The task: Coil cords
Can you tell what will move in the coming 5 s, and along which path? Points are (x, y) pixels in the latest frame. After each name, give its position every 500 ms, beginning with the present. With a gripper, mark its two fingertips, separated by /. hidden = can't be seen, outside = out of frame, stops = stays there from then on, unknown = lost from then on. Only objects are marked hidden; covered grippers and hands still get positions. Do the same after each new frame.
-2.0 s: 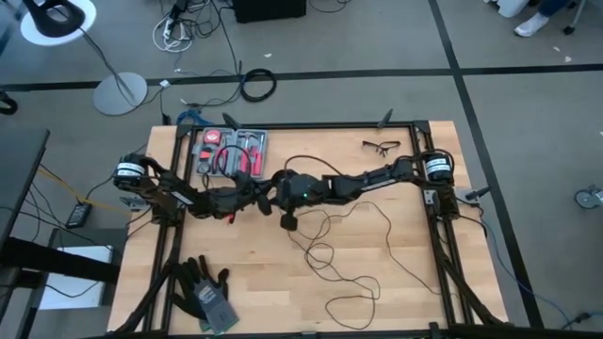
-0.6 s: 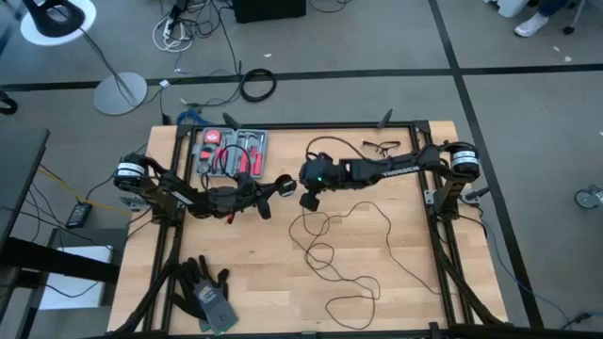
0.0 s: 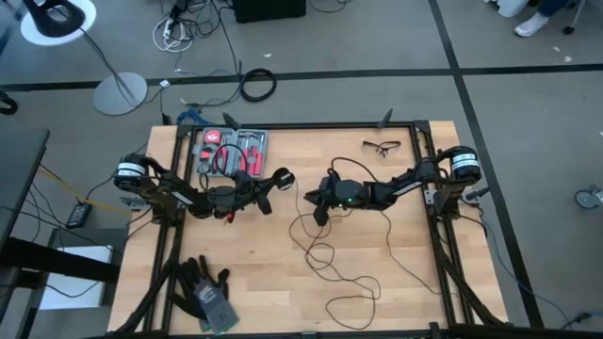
robot's right gripper: (304, 198)/(306, 195) (298, 203)/(301, 198) (297, 201)/(297, 200) (285, 206)/(285, 206) (276, 192)/(276, 192) (288, 181)/(288, 181) (301, 180)/(301, 180) (309, 195)/(309, 195) (293, 206)/(294, 203) (290, 208)/(292, 203) (285, 210)/(285, 209)

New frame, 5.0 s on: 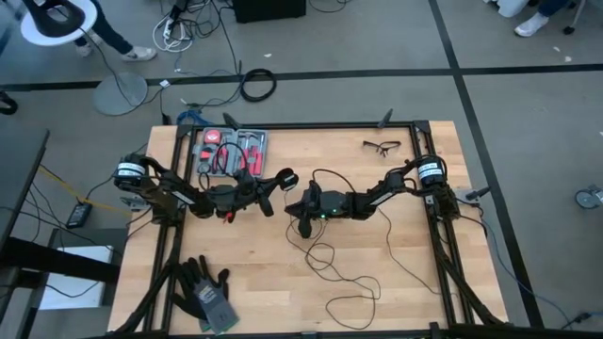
robot's right gripper: (285, 210)/(285, 209) (275, 208)/(275, 208) (283, 188)/(283, 188) (299, 182)/(299, 182) (303, 196)/(304, 194) (312, 200)/(313, 199) (311, 197)/(311, 196) (309, 201)/(311, 197) (308, 207)/(310, 202) (295, 209)/(297, 204) (297, 206)/(297, 206)

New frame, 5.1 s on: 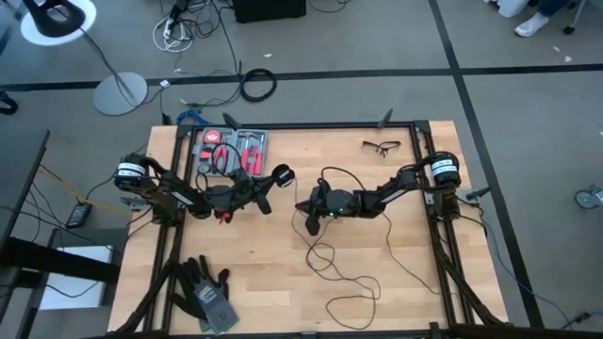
robot's right gripper: (295, 206)/(295, 206) (275, 212)/(275, 212) (273, 204)/(273, 204) (275, 209)/(275, 209) (274, 210)/(274, 210) (278, 198)/(278, 198) (287, 197)/(287, 197) (296, 209)/(296, 209) (298, 209)/(300, 203) (298, 204)/(300, 198) (297, 202)/(299, 197)

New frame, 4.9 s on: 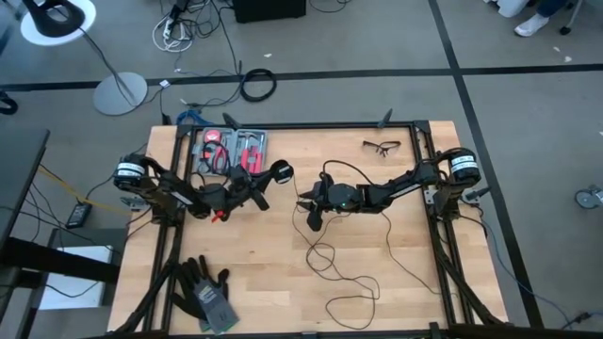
round black cord spool: (282, 171) (285, 173) (288, 174) (291, 177) (293, 184) (296, 191) (297, 193) (297, 202) (300, 201) stops
robot's left gripper: (275, 171)/(275, 171) (281, 171)/(281, 171) (287, 178)/(287, 178) (285, 180)/(285, 180) (286, 188)/(286, 188) (290, 193)/(290, 193) (290, 193)/(290, 193) (290, 200)/(290, 200) (292, 200)/(292, 200) (296, 197)/(297, 197) (297, 199)/(297, 200)
robot's right gripper: (297, 203)/(299, 197) (289, 198)/(289, 198) (281, 206)/(281, 206) (282, 199)/(282, 199) (288, 191)/(288, 191) (310, 186)/(310, 186) (313, 204)/(314, 202) (312, 200)/(313, 197) (308, 202)/(308, 199) (308, 203)/(308, 203) (308, 205)/(308, 205)

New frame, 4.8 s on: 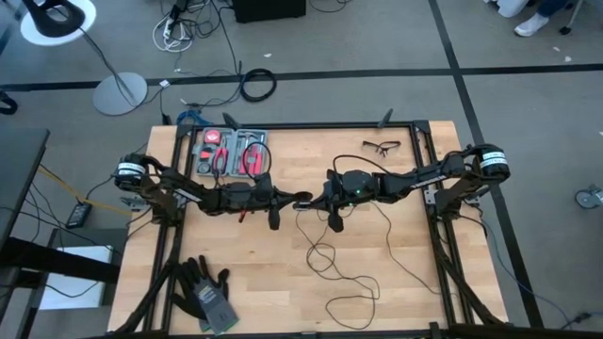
round black cord spool: (303, 202) (302, 203) (302, 203) (296, 193) (291, 184) (292, 186) (293, 188) (293, 190) (294, 192) (293, 190) (292, 186)
robot's left gripper: (298, 198)/(298, 199) (297, 201)/(297, 202) (297, 202)/(297, 202) (289, 191)/(289, 191) (284, 183)/(284, 183) (285, 185)/(285, 185) (286, 187)/(286, 187) (287, 188)/(287, 188) (288, 190)/(288, 190) (288, 191)/(288, 191) (284, 185)/(285, 185)

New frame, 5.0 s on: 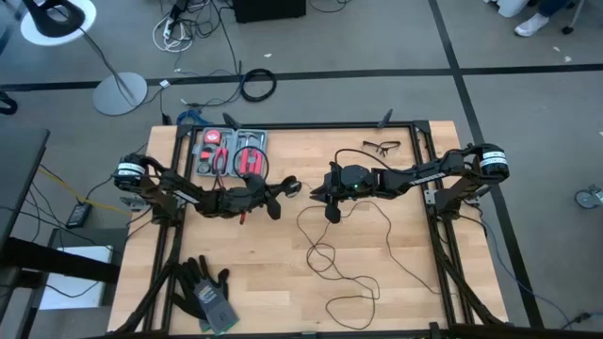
robot's left gripper: (284, 185)/(285, 185) (288, 179)/(288, 179) (291, 185)/(291, 185) (291, 186)/(291, 186) (292, 187)/(292, 187) (290, 183)/(290, 183) (282, 187)/(282, 187) (281, 181)/(281, 181) (281, 177)/(281, 177) stops
robot's right gripper: (310, 197)/(311, 193) (310, 197)/(311, 193) (310, 197)/(311, 193) (310, 197)/(311, 193) (310, 197)/(311, 193) (309, 200)/(310, 196) (315, 198)/(316, 197) (331, 198)/(331, 198) (316, 208)/(318, 205) (322, 191)/(324, 188) (322, 186)/(324, 183)

